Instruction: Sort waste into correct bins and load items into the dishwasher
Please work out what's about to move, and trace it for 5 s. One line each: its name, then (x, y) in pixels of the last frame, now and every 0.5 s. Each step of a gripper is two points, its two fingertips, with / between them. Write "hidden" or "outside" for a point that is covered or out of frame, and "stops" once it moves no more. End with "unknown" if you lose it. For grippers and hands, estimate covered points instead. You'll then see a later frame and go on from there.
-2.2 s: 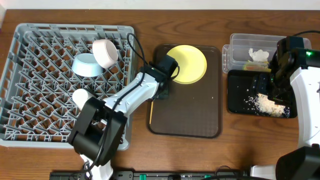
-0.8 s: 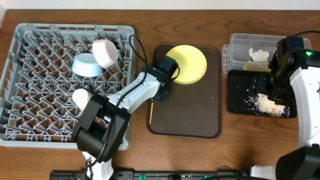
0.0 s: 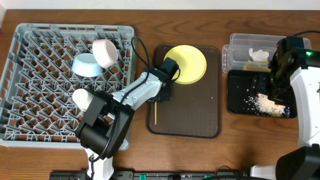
wooden chopstick: (155, 102) (153, 101) (141, 92) (121, 89) (123, 92) (124, 87) stops
yellow plate: (185, 64) (185, 64) (185, 64) (185, 64) (185, 64) (185, 64) (185, 64) (185, 64) (182, 69) (173, 76) (163, 84)
robot's left gripper: (156, 98)/(157, 98) (154, 100)/(155, 100) (138, 80)/(139, 80) (123, 79)/(124, 79) (125, 84)/(126, 84) (119, 83)/(127, 84) (135, 68)/(143, 69) (174, 64)/(184, 67) (184, 85)/(193, 90) (182, 95)/(185, 96) (180, 98)/(183, 99)

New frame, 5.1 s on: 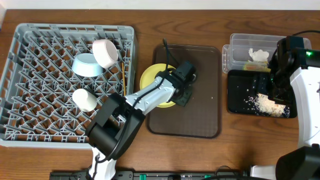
yellow plate: (162, 85) (163, 89) (158, 74) (132, 59) (122, 59) (123, 62) (121, 71) (116, 72) (120, 77) (125, 82) (125, 82)
robot's left gripper: (180, 98)/(183, 99) (184, 102)/(184, 102) (180, 78)/(180, 78) (133, 53)/(134, 53) (129, 53)/(129, 53) (125, 55)/(125, 55) (113, 62)/(120, 59) (91, 61)/(109, 56) (102, 80)/(124, 78) (102, 83)/(125, 82) (95, 89)/(119, 87)
robot's right gripper: (251, 95)/(274, 102) (251, 95)/(274, 102) (251, 95)/(274, 102) (251, 95)/(274, 102) (251, 95)/(274, 102) (251, 95)/(274, 102) (251, 94)/(275, 101) (242, 66)/(266, 73) (240, 68)/(262, 74) (243, 75)/(263, 81) (245, 80)/(267, 86)

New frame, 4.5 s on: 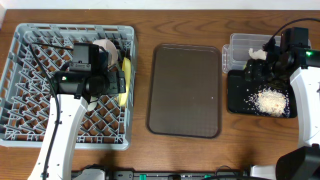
robot's left gripper: (102, 83)/(125, 82) (95, 89)/(119, 87) (88, 106)/(113, 104) stops
robot's right gripper: (243, 75)/(263, 81) (245, 80)/(267, 86) (246, 100)/(273, 107) (245, 102)/(271, 109) (245, 104)/(272, 111) (247, 88)/(275, 92) (239, 96)/(268, 94) (241, 97)/(270, 97) (234, 102)/(261, 102) stops

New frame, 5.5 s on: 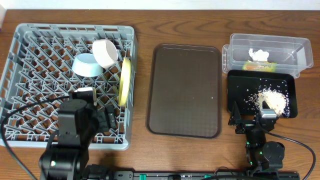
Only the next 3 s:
robot's left gripper: (87, 107)/(112, 105) (91, 102)/(115, 101) (89, 98)/(113, 98) (92, 103)/(115, 102) stops

